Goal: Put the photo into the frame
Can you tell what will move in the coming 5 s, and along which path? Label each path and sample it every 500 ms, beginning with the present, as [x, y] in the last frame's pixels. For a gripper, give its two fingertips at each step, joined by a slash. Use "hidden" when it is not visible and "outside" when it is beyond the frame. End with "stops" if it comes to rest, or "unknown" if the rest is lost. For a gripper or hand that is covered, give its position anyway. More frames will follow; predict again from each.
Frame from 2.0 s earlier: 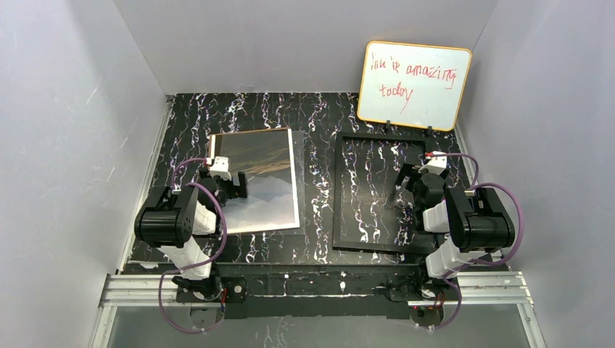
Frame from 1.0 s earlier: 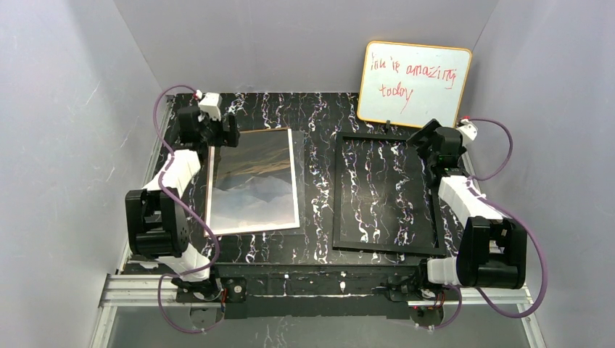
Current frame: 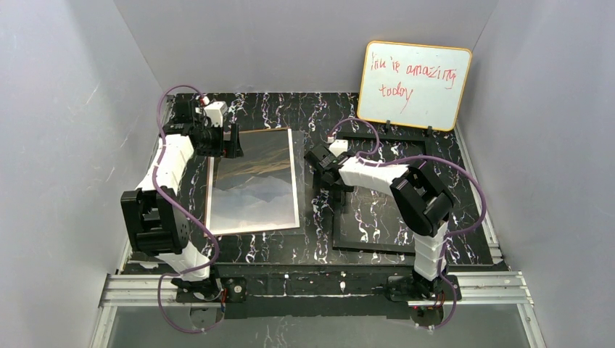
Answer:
black and wood picture frame: [386, 193] [379, 193] [356, 184] [307, 159] [301, 155] [302, 156] [317, 155] [334, 153] [342, 152] [347, 151] [358, 151]
left gripper: [239, 157]/[222, 156] [239, 156]/[221, 156] [237, 158]/[219, 158] [236, 158]/[218, 158] [241, 157]/[222, 157] [253, 153]/[235, 153] [278, 139]/[262, 137] [291, 148]/[276, 145] [307, 149]/[292, 144] [322, 142]/[308, 136] [328, 142]/[314, 136]
right gripper: [317, 185]/[333, 189] [323, 186]/[332, 189] [308, 173]/[316, 175] [269, 137]/[275, 142] [277, 124]/[281, 130] [291, 122]/[295, 129] [310, 120]/[315, 127] [321, 124]/[326, 131] [326, 126]/[332, 133] [335, 128]/[340, 134] [351, 128]/[356, 133]

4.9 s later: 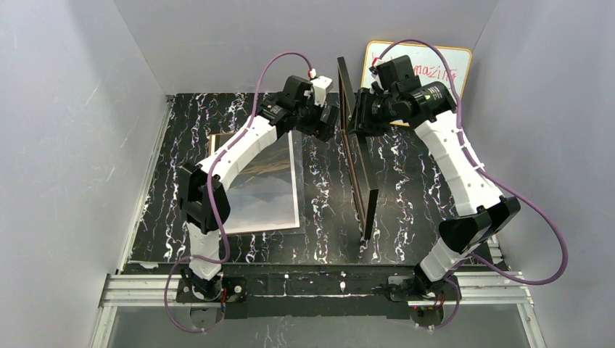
black and wood picture frame: [357, 151] [364, 150] [345, 153] [342, 158] [343, 165] [333, 174] [330, 178] [335, 186] [334, 192] stops
mountain landscape photo: [252, 181] [252, 181] [252, 181] [252, 181] [249, 180] [241, 178] [236, 177] stops
brown backing board: [251, 180] [251, 180] [251, 180] [251, 180] [248, 179] [241, 177] stops
clear plastic sheet: [258, 182] [258, 182] [258, 182] [258, 182] [255, 181] [244, 180] [237, 179] stops
left gripper: [329, 140]/[315, 135] [323, 151]/[309, 145] [305, 149]/[292, 143] [296, 156]/[283, 150] [293, 167]/[280, 159] [290, 170]/[277, 161] [288, 173]/[275, 164] [285, 185]/[273, 176] [285, 186]/[274, 177] [284, 182]/[273, 173] [273, 177]/[260, 168]
right gripper: [350, 128]/[356, 133] [357, 128]/[363, 132] [346, 128]/[352, 132] [350, 133]/[357, 138] [361, 146]/[367, 151] [362, 166]/[369, 171] [364, 176]/[372, 180] [377, 192]/[385, 196] [376, 198]/[385, 202] [375, 192]/[386, 197] [370, 184]/[382, 188]

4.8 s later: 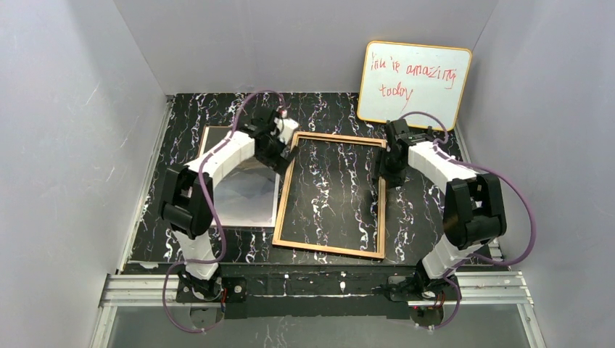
left gripper: [283, 174]/[270, 164] [252, 184]/[240, 175] [239, 187]/[227, 178] [229, 187]/[218, 178] [210, 177]/[200, 169] [183, 169]/[174, 163] [178, 170]/[169, 164] [184, 173]/[175, 166] [190, 175]/[180, 169] stops
right gripper: [375, 181]/[386, 186] [360, 190]/[374, 193] [372, 190]/[384, 193] [379, 185]/[390, 189] [355, 161]/[369, 165] [285, 160]/[301, 163] [266, 173]/[284, 175] [269, 177]/[283, 178] [267, 177]/[279, 177] [259, 172]/[270, 172] [255, 175]/[266, 174]

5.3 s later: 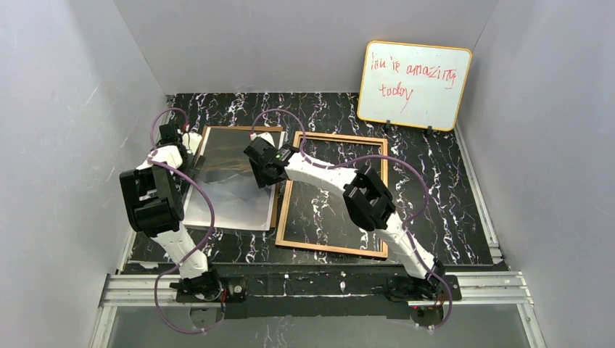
right gripper: [259, 186]/[272, 184] [253, 188]/[266, 184] [252, 192]/[266, 186] [254, 184]/[269, 179] [257, 172]/[273, 170] [260, 165]/[278, 166] [264, 185]/[286, 186] [262, 196]/[283, 199] [262, 197]/[283, 200] [261, 198]/[283, 201] [260, 202]/[282, 205]

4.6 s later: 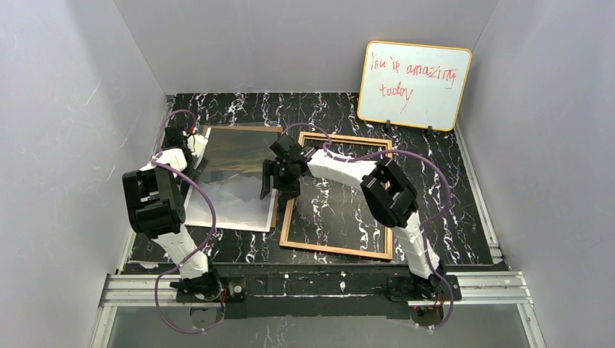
mountain landscape photo: [234, 179] [235, 179] [235, 180] [235, 180] [235, 180] [235, 180] [235, 180] [241, 180] stops
clear plastic sheet: [234, 176] [235, 175] [236, 173] [237, 171] [237, 168] [235, 163] [234, 157] [278, 163] [305, 178] [309, 183] [309, 183]
left gripper: [198, 178]/[187, 171] [198, 178]/[187, 171] [198, 178]/[187, 171] [198, 178]/[187, 171] [198, 178]/[187, 171] [198, 178]/[188, 171] [199, 178]/[188, 171] [202, 172]/[190, 166] [243, 178]/[231, 169] [257, 181]/[244, 172] [256, 183]/[243, 174]
right gripper: [261, 198]/[283, 201] [259, 204]/[281, 207] [257, 206]/[279, 209] [256, 200]/[274, 206] [255, 195]/[269, 203] [253, 191]/[264, 197] [251, 187]/[259, 192] [289, 192]/[295, 196] [323, 213]/[336, 219] [337, 205]/[355, 212] [342, 188]/[362, 197]

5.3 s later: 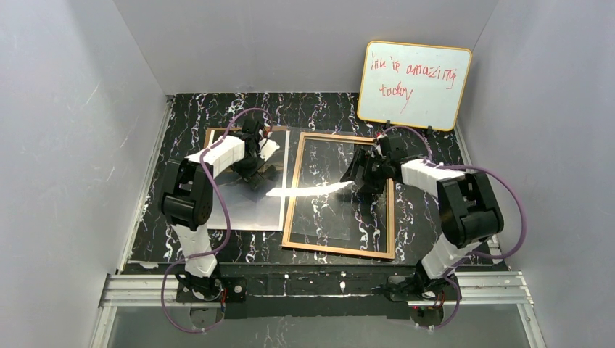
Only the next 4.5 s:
clear plastic sheet: [309, 183] [309, 183] [309, 183] [310, 181] [311, 180] [320, 182] [334, 188] [338, 190] [341, 191] [343, 192]
right gripper: [340, 181]/[358, 192] [335, 171]/[354, 184] [333, 176]/[351, 186] [334, 174]/[347, 182] [336, 176]/[345, 181] [345, 181]/[351, 184] [359, 189]/[364, 192] [363, 190]/[369, 192] [367, 191]/[373, 193] [369, 191]/[375, 193]

